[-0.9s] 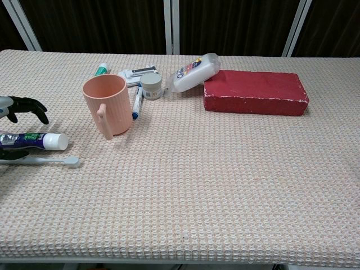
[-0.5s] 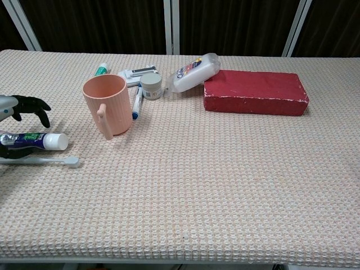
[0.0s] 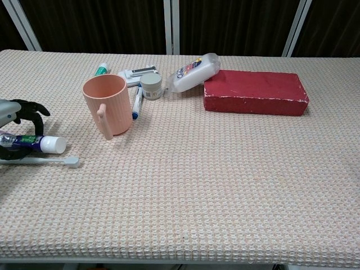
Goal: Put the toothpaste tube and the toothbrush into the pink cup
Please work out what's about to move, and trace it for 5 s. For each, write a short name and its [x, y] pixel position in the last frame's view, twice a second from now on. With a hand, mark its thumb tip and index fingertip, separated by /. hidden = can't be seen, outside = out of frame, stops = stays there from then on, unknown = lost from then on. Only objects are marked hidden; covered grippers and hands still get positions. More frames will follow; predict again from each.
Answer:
purple toothpaste tube with white cap: [22, 142] [19, 119] hidden [66, 24] [88, 34] [98, 53] [96, 68] [93, 80] [94, 87] stops
left five-fingered robot hand: [31, 150]/[39, 136] [26, 123]/[27, 104] outside [65, 12]/[65, 6] [90, 27]/[86, 20] [99, 47]/[94, 39] [97, 64]/[91, 52] [93, 78]/[87, 63] [91, 82]/[95, 66] [52, 63]/[54, 51] [26, 118]/[36, 99]

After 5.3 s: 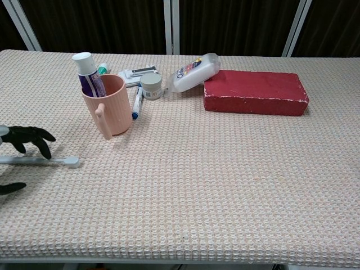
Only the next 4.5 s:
pale blue toothbrush: [29, 161] [33, 156] [35, 153] [33, 157] [31, 157] [21, 137] hidden [47, 0] [80, 7] [94, 33]
left five-fingered robot hand: [25, 184]/[49, 158] [29, 171]/[47, 148] [30, 163]/[40, 148] [30, 161]/[36, 153] [31, 160]/[35, 154] [22, 141]/[26, 134] outside [48, 1]/[49, 0] [83, 13]/[83, 11] [97, 36]/[96, 32]

